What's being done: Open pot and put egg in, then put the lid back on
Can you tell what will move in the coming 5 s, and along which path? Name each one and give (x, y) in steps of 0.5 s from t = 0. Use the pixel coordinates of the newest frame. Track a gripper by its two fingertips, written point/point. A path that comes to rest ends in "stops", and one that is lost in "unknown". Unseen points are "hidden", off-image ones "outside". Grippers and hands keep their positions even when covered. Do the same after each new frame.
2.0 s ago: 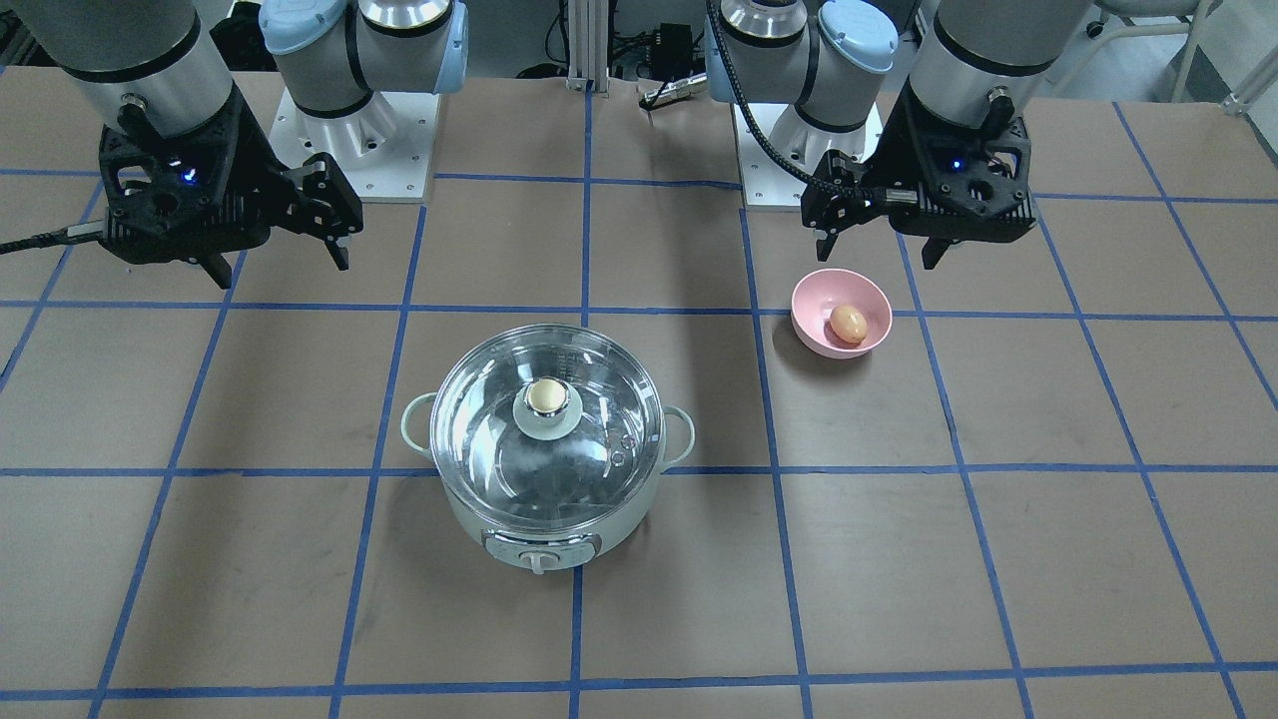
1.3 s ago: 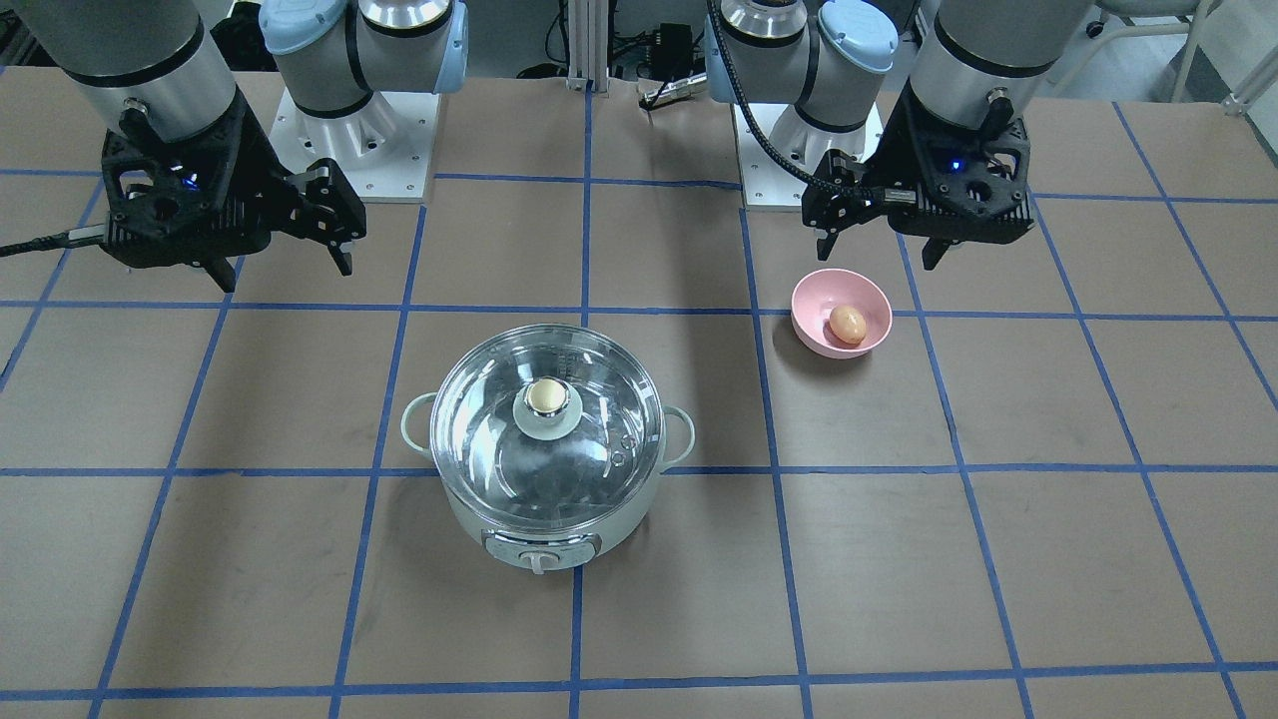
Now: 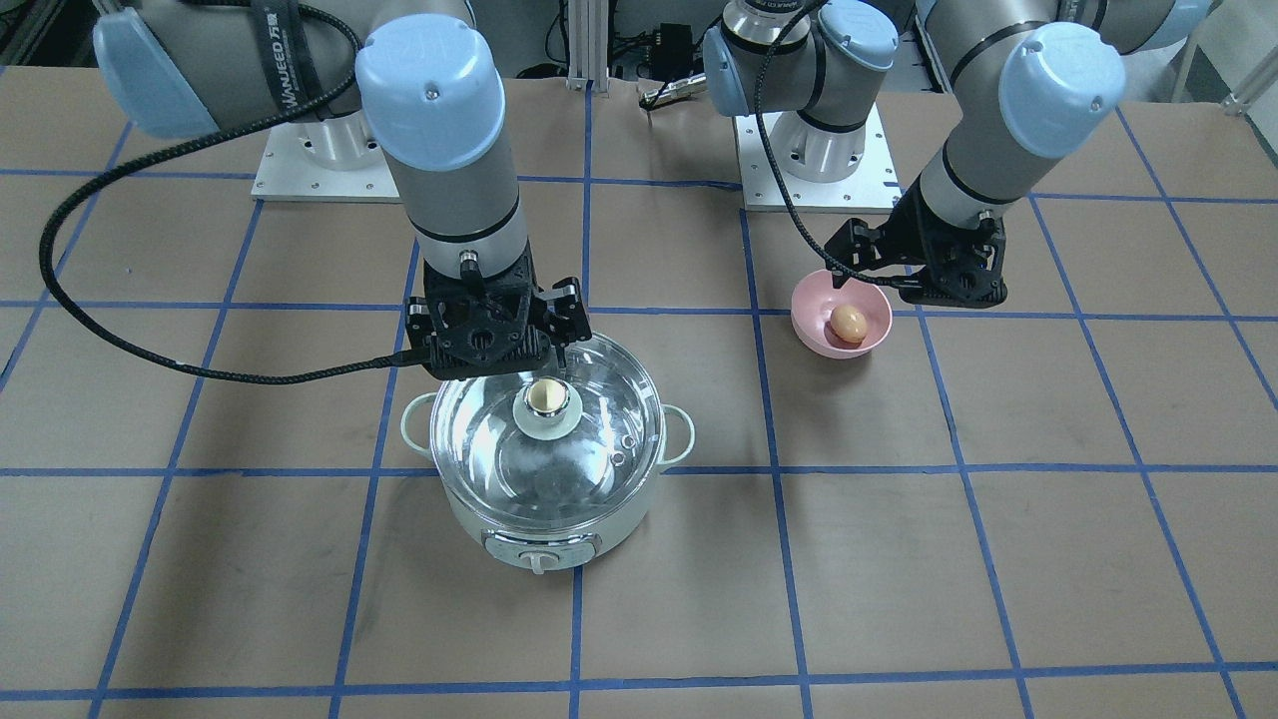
glass pot lid with knob: (547, 421) (547, 421) (547, 421) (547, 421) (547, 421) (547, 421) (537, 416) (492, 393) (447, 370) (373, 344) (287, 317)
robot's left gripper: (913, 285)/(839, 281) (897, 300)/(833, 302) (882, 304)/(821, 306) (877, 299)/(816, 301) (874, 298)/(814, 299) (873, 298)/(813, 299) (872, 298)/(812, 300) (880, 310)/(819, 312) (883, 317)/(821, 320) stops
robot's right gripper: (560, 364)/(469, 376) (574, 374)/(488, 386) (585, 379)/(501, 393) (585, 389)/(508, 401) (582, 392)/(513, 403) (584, 401)/(517, 414) (576, 402)/(524, 412) (569, 389)/(524, 398) (525, 350)/(474, 359) (333, 286)/(274, 296) (274, 266)/(213, 274)

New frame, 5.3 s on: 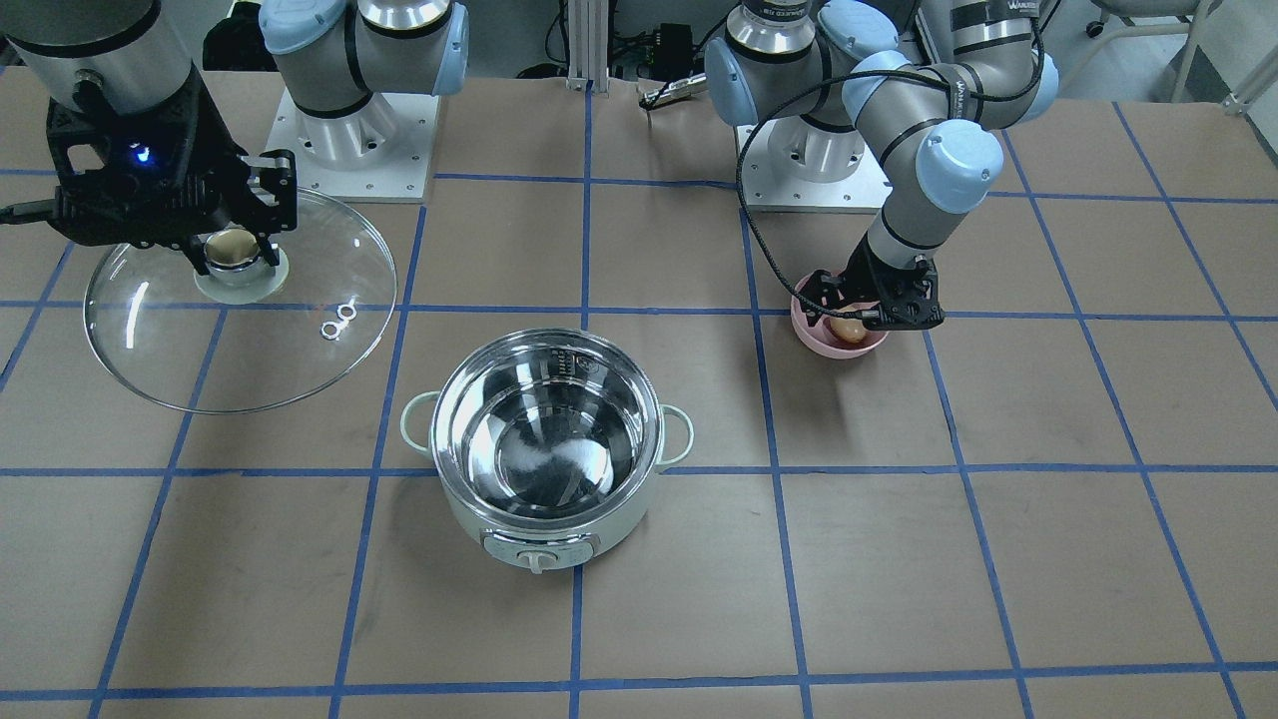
brown egg: (849, 324) (849, 324) (849, 324) (845, 326) (841, 328) (839, 330) (845, 329) (864, 325) (883, 321) (805, 334) (687, 353)
robot's left gripper: (872, 318)/(812, 320) (868, 317)/(809, 319) (864, 316)/(805, 318) (859, 317)/(806, 318) (845, 320)/(817, 321) (847, 321)/(818, 321) (848, 319)/(820, 320) (863, 310)/(834, 311) (896, 303)/(865, 304) (871, 314)/(835, 315) (714, 333)/(673, 332)

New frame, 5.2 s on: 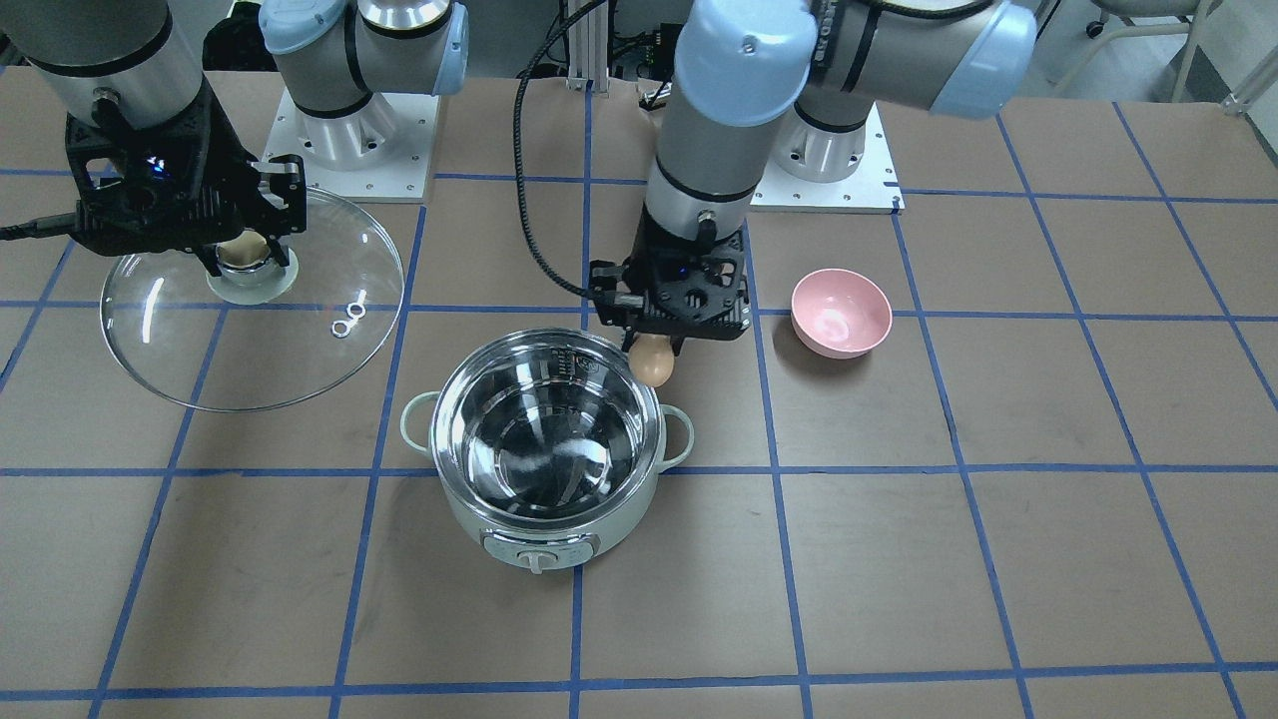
glass pot lid with knob: (252, 300) (254, 298) (255, 298) (256, 298) (272, 301) (332, 315) (410, 341) (474, 371) (498, 390) (516, 405) (532, 415)
brown egg: (651, 359) (563, 431) (557, 445) (554, 458) (559, 473) (569, 495) stops
robot's left gripper: (670, 351)/(628, 348) (588, 418)/(547, 413) (592, 422)/(524, 412) (668, 348)/(577, 329) (852, 285)/(761, 270) (894, 282)/(805, 269) (906, 281)/(816, 270) stops
robot's right gripper: (283, 265)/(224, 274) (284, 262)/(226, 271) (285, 262)/(227, 270) (286, 262)/(228, 270) (291, 261)/(233, 270) (357, 272)/(301, 284) (443, 300)/(393, 318) (501, 330)/(456, 351) (530, 357)/(487, 379) (546, 369)/(504, 392) (558, 377)/(518, 401)

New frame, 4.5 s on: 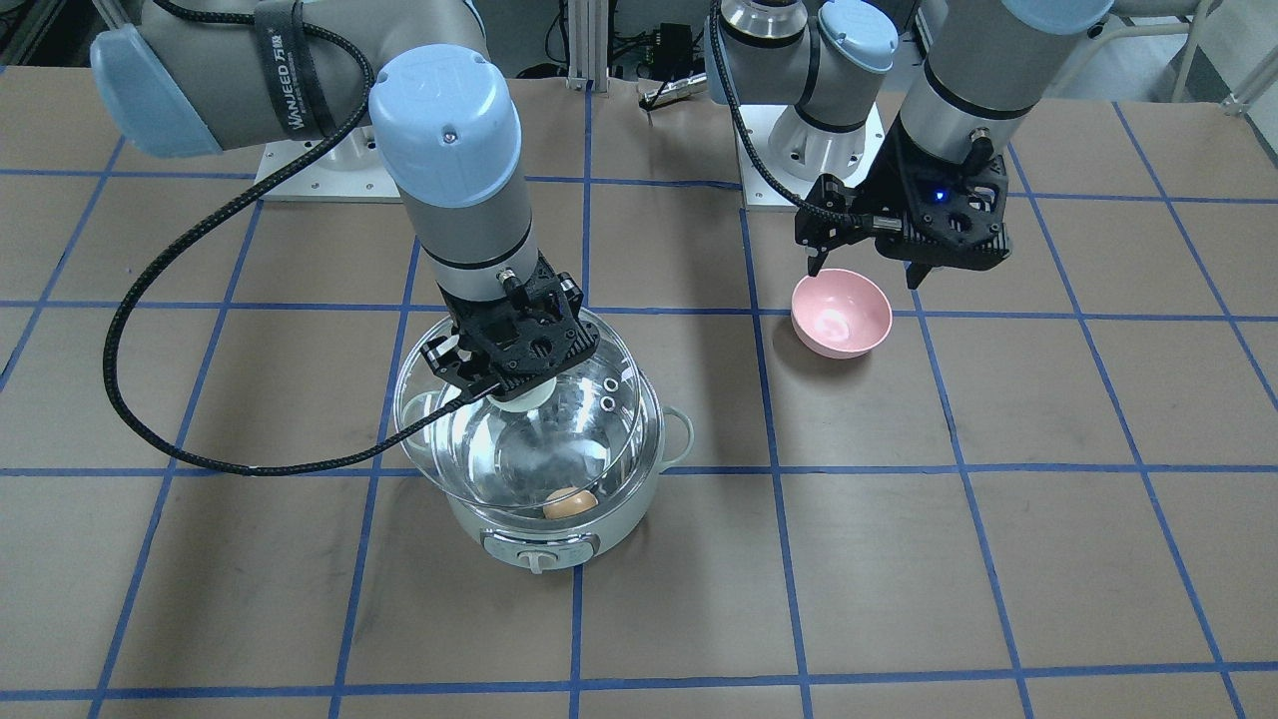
glass pot lid with knob: (517, 405) (533, 415) (541, 419) stops
robot's right gripper: (547, 369)/(505, 392) (558, 378)/(518, 402) (560, 385)/(521, 409) (561, 390)/(522, 413) (564, 391)/(525, 415) (565, 390)/(526, 414) (565, 392)/(527, 416) (566, 393)/(527, 417) (569, 392)/(524, 422) (571, 358)/(493, 406) (443, 322)/(344, 358)

